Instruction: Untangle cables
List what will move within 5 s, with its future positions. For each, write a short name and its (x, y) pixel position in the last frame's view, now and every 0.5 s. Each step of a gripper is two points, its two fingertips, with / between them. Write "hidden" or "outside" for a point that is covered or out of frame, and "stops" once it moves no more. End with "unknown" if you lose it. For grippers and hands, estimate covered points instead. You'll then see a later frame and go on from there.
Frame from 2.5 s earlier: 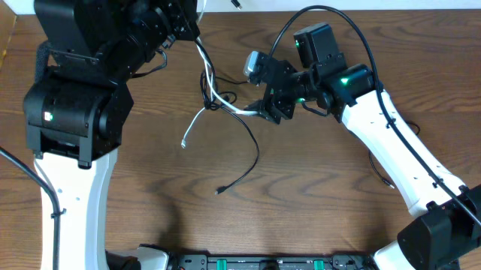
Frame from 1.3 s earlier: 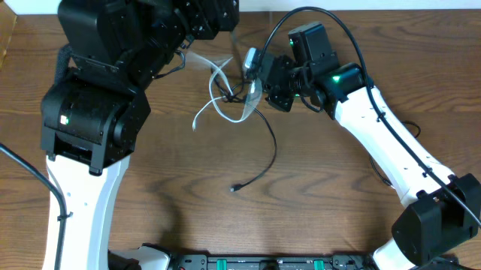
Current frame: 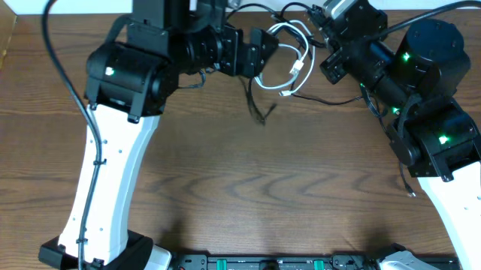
white cable: (289, 60) (288, 49) (285, 43) (279, 46) (270, 53) (268, 58) (249, 55) (222, 51) (239, 56) (256, 61) (259, 62)
thick black cable: (265, 60) (264, 55) (261, 53) (256, 51) (248, 58) (247, 62) (229, 62) (203, 64) (225, 66) (247, 69) (252, 68)
thin black cable: (349, 101) (348, 99) (347, 98) (346, 100) (345, 102) (344, 105) (337, 110) (327, 116) (329, 116) stops
robot's left gripper: (238, 29)/(278, 45) (259, 38)/(283, 52) (262, 40)/(277, 49) (247, 33)/(273, 46) (223, 17)/(251, 32) (224, 21)/(249, 37) (231, 24)/(233, 25) (201, 13)/(204, 14) (240, 25)/(242, 27) (248, 28)/(250, 29) (246, 26)/(248, 27)
robot's right gripper: (310, 13)/(310, 13) (307, 9)/(307, 9) outside (290, 4)/(290, 4) (282, 13)/(282, 13) (279, 13)/(279, 13) (291, 9)/(291, 9) (347, 5)/(347, 5) (292, 29)/(315, 10) (292, 29)/(292, 29) (279, 58)/(304, 37)

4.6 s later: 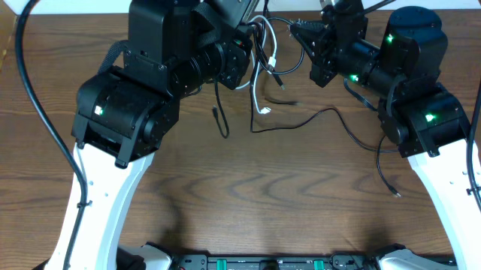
white cable: (259, 62) (259, 62) (260, 62) (278, 64) (274, 61) (278, 57) (285, 54) (293, 51) (289, 54) (287, 54) (290, 61)
thick black cable: (252, 69) (252, 68) (252, 69) (270, 73) (276, 76) (282, 76) (290, 76) (297, 76) (295, 75) (295, 75) (301, 79)
thin black cable: (332, 116) (331, 116) (331, 116) (336, 116) (338, 114) (341, 113) (344, 112) (347, 111) (347, 113) stops
robot's left gripper: (248, 28)/(250, 29) (246, 26)/(247, 27) (246, 26)/(248, 27) (281, 30)/(283, 31) (253, 20)/(266, 28) (192, 6)/(215, 14) (236, 23)/(256, 31) (274, 35)/(291, 42) (290, 35)/(292, 35) (282, 29)/(283, 30) (287, 32)/(298, 39)
robot's right gripper: (292, 29)/(292, 29) (283, 61)/(301, 45) (282, 53)/(301, 35) (291, 45)/(292, 45) (299, 37)/(299, 37) (313, 29)/(313, 29) (324, 9)/(324, 9) (316, 13)/(316, 13) stops

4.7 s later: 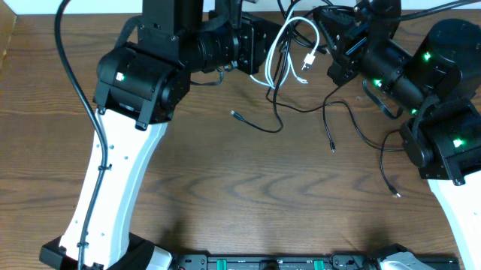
white cable: (286, 54) (293, 65) (298, 65) (293, 67) (298, 68) (323, 41) (304, 69) (277, 83) (268, 89) (259, 95) (253, 99)
thick black cable: (295, 76) (304, 81) (310, 81) (310, 84) (310, 83) (346, 69) (325, 72) (302, 75) (292, 78) (281, 81) (275, 83)
thin black cable: (347, 115) (349, 117) (349, 118) (348, 119) (347, 119) (353, 117) (354, 113) (348, 116) (344, 118) (340, 120) (338, 121)
robot's left gripper: (283, 29)/(287, 31) (289, 33)/(299, 40) (291, 34)/(301, 41) (297, 35)/(298, 36) (288, 36)/(290, 37) (215, 19)/(217, 19) (236, 29)/(248, 35) (267, 31)/(279, 39) (268, 29)/(280, 38) (256, 29)/(268, 38) (248, 24)/(261, 34)
robot's right gripper: (314, 15)/(314, 15) (317, 13)/(317, 13) (320, 7)/(320, 7) (312, 11)/(312, 11) (324, 15)/(324, 15) (367, 8)/(367, 8) (334, 5)/(334, 5) (305, 21)/(305, 21) (276, 33)/(276, 33) (274, 37)/(274, 37) (273, 42)/(273, 42)

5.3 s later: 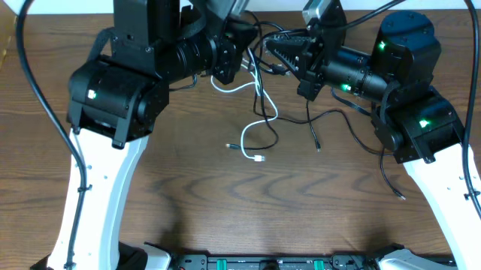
white cable: (250, 99) (269, 101) (291, 85) (283, 74) (267, 79) (272, 83) (266, 84) (262, 92) (262, 93) (258, 98) (267, 89)
thick black cable: (275, 84) (296, 84) (312, 76) (303, 70) (287, 71) (281, 69) (277, 73) (274, 78) (271, 77) (279, 80) (286, 73)
thin black cable: (338, 121) (343, 123) (356, 118) (364, 114) (359, 118) (358, 119) (356, 119) (355, 121) (354, 120) (352, 125) (354, 124)
robot's left gripper: (252, 27)/(256, 30) (253, 28)/(255, 30) (165, 9)/(167, 10) (196, 15)/(204, 19) (236, 29)/(244, 35) (276, 48)/(283, 55) (268, 35)/(275, 42) (260, 25)/(274, 38) (266, 28)/(268, 30) (266, 29)/(268, 30) (265, 25)/(266, 27)
robot's right gripper: (268, 45)/(268, 45) (285, 41)/(285, 41) (336, 30)/(336, 30) (321, 22)/(321, 22) (292, 26)/(292, 26) (296, 13)/(296, 13) (288, 24)/(288, 24) (284, 31)/(284, 31) (275, 37)/(275, 37) (288, 35)/(288, 35) (322, 28)/(322, 28)

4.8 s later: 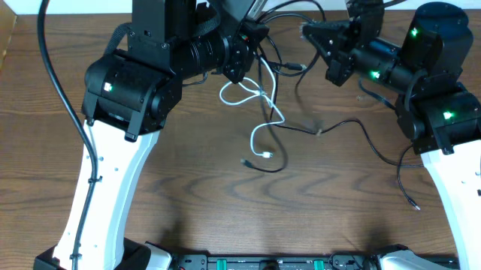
white cable: (256, 101) (284, 71) (307, 61) (355, 54) (395, 62) (436, 73) (403, 66) (371, 59) (338, 52) (333, 68) (307, 81)
thick black cable: (284, 83) (288, 57) (259, 44) (234, 37) (210, 48) (233, 79) (257, 74) (281, 69) (304, 64) (294, 66) (278, 72)
thin black cable: (350, 127) (360, 120) (373, 120) (392, 120) (440, 120) (462, 143) (450, 145) (439, 148) (427, 150) (419, 150) (405, 153)
robot's left gripper: (265, 27)/(266, 29) (236, 4)/(238, 5) (142, 9)/(145, 10) outside outside outside outside outside (211, 3)/(262, 29) (263, 20)/(296, 51) (281, 17)/(307, 57)
robot's right gripper: (307, 30)/(307, 30) (348, 25)/(348, 25) (389, 21)/(389, 21) (445, 21)/(445, 21) outside outside outside outside (395, 12)/(395, 12) (367, 16)/(367, 16) (334, 35)/(334, 35)

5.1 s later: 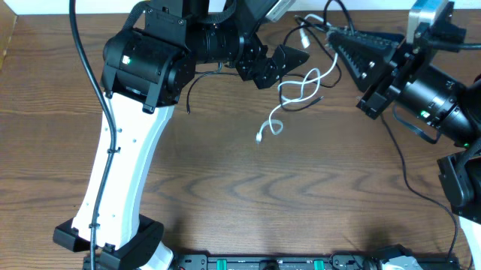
white cable: (301, 84) (295, 88) (288, 102) (277, 92) (242, 93) (274, 86) (292, 69) (291, 56) (293, 49) stops
thick black cable: (274, 73) (271, 75) (264, 80) (258, 76) (237, 71) (241, 81) (244, 85) (243, 82) stops
thin black cable: (402, 154) (396, 155) (391, 159) (380, 161) (357, 161) (372, 161) (380, 155) (385, 145) stops
robot's left gripper: (281, 15)/(306, 57) (279, 32)/(293, 70) (288, 41)/(292, 57) (284, 36)/(287, 44) (228, 29)/(232, 38) (220, 20)/(234, 47) (253, 41)/(263, 62) (288, 47)/(298, 58) (309, 42)/(320, 53) (305, 33)/(317, 44) (306, 30)/(317, 47)
robot's right gripper: (329, 38)/(329, 38) (323, 41)/(323, 41) (313, 53)/(313, 53) (316, 52)/(316, 52) (342, 33)/(342, 33) (348, 30)/(348, 30) (325, 24)/(325, 24) outside outside outside outside

